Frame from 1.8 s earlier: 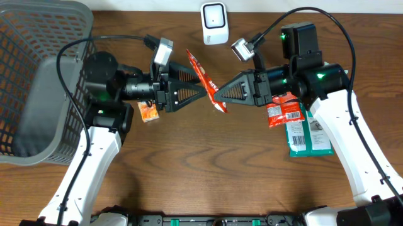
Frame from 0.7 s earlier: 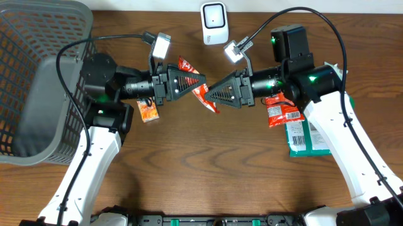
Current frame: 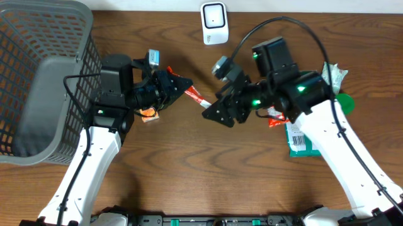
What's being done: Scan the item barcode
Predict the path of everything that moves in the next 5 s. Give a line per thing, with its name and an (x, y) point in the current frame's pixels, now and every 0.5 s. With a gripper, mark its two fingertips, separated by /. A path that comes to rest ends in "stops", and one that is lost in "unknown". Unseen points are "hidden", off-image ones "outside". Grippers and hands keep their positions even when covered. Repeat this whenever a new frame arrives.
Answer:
red stick sachet: (191, 90) (192, 96) (193, 102) (203, 92) (211, 86) (225, 92) (239, 91) (229, 53) (222, 35) (215, 22) (210, 14)
robot's left gripper: (195, 76)/(195, 76) (195, 82)/(196, 81) (200, 87)/(201, 87) (189, 62)/(199, 59) (155, 54)/(164, 48) (139, 80)/(153, 68) (131, 84)/(147, 73) (118, 89)/(139, 76) stops
robot's right gripper: (203, 115)/(215, 98) (200, 120)/(206, 110) (201, 112)/(202, 112) (204, 109)/(204, 109) (219, 101)/(219, 101) (226, 113)/(226, 113) (249, 123)/(249, 123) (231, 72)/(231, 72) (225, 11)/(226, 10) (221, 19)/(221, 19) (225, 33)/(225, 33)

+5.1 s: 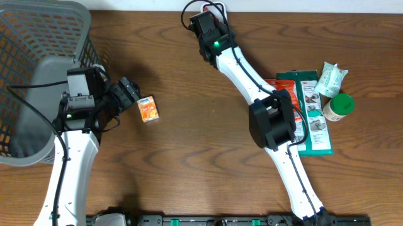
red stick sachet: (210, 14) hidden hidden (294, 24) (311, 90) (317, 118) (307, 116) stops
small orange tissue pack: (148, 109) (148, 109) (148, 109) (148, 109) (148, 109) (148, 109) (148, 109) (148, 109) (152, 109) (163, 109) (173, 109)
robot's left gripper: (117, 89)/(139, 76) (117, 89)/(139, 76) (117, 89)/(139, 76) (117, 89)/(139, 76) (117, 89)/(138, 76) (117, 89)/(138, 76) (127, 85)/(129, 84) (132, 87)/(133, 87) (147, 98)/(148, 98) (172, 104)/(174, 103) (150, 99)/(153, 98)
robot's right gripper: (225, 34)/(225, 34) (229, 31)/(229, 31) (234, 30)/(234, 30) (300, 53)/(300, 53) (304, 90)/(307, 90) (285, 103)/(314, 103) (244, 86)/(270, 85) (237, 89)/(262, 87) (237, 90)/(262, 88) (213, 94)/(233, 90) (182, 107)/(194, 99)

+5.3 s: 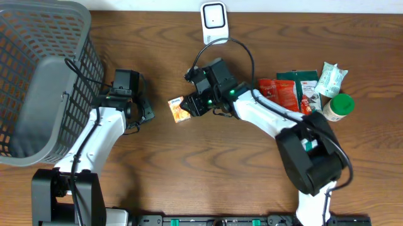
small orange tissue pack: (179, 109) (179, 109) (179, 109) (183, 112) (182, 113) (186, 103) (201, 97) (216, 84) (229, 58) (244, 47) (257, 39)
robot's left gripper: (142, 106)/(149, 103) (133, 110)/(156, 102) stops
robot's right gripper: (181, 107)/(191, 101) (179, 108)/(186, 104) (184, 108)/(184, 108) (183, 110)/(193, 105) (184, 113)/(193, 109) (188, 105)/(188, 105) (213, 91)/(213, 91) (217, 92)/(217, 92) (237, 39)/(237, 39) (219, 3)/(219, 3) (231, 36)/(253, 28)

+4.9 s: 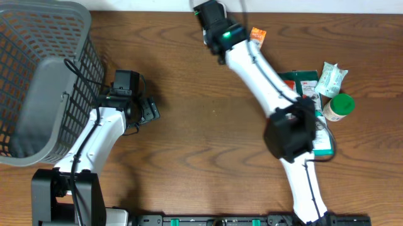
small orange tissue pack: (257, 39) (256, 40) (255, 41) (255, 41) (264, 38) (273, 38) (274, 42) (270, 35) (245, 20) (218, 11) (230, 18)
robot's right gripper: (223, 37)/(233, 30) (280, 29)/(298, 35) (254, 30)/(269, 33) (238, 32)/(253, 31) (261, 44)/(274, 44) (269, 40)/(284, 39) (268, 35)/(282, 33) (274, 41)/(274, 41) (253, 5)/(254, 5) (212, 25)/(213, 25) (220, 32)/(221, 32)

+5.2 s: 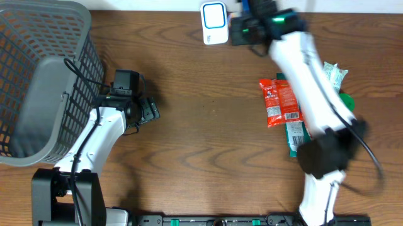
small orange tissue pack: (236, 21) (272, 60) (308, 100) (315, 110) (314, 123) stops
robot's right gripper: (240, 32)/(241, 32) (315, 67)/(316, 67) (315, 103)/(316, 103) (303, 106)/(326, 107) (297, 84)/(329, 84) (292, 81)/(325, 81) (292, 81)/(325, 81) (292, 81)/(325, 81) (307, 71)/(347, 71) (350, 122)/outside (328, 161)/(377, 161)

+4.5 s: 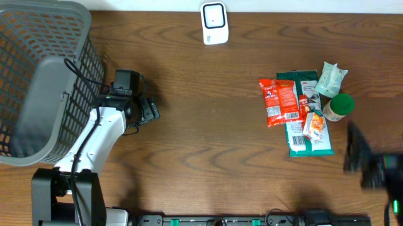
robot's left gripper: (133, 110)/(156, 102) (133, 110)/(156, 102) (133, 110)/(156, 102) (133, 110)/(156, 102) (133, 110)/(156, 102) (133, 110)/(156, 102) (133, 110)/(156, 102) (129, 102)/(154, 93) (92, 101)/(125, 97) (80, 152)/(113, 149) (74, 137)/(109, 138)
robot's right gripper: (350, 122)/outside (328, 161)/(377, 161) (318, 124)/(365, 122) (295, 122)/(335, 118) (283, 131)/(317, 126) stops

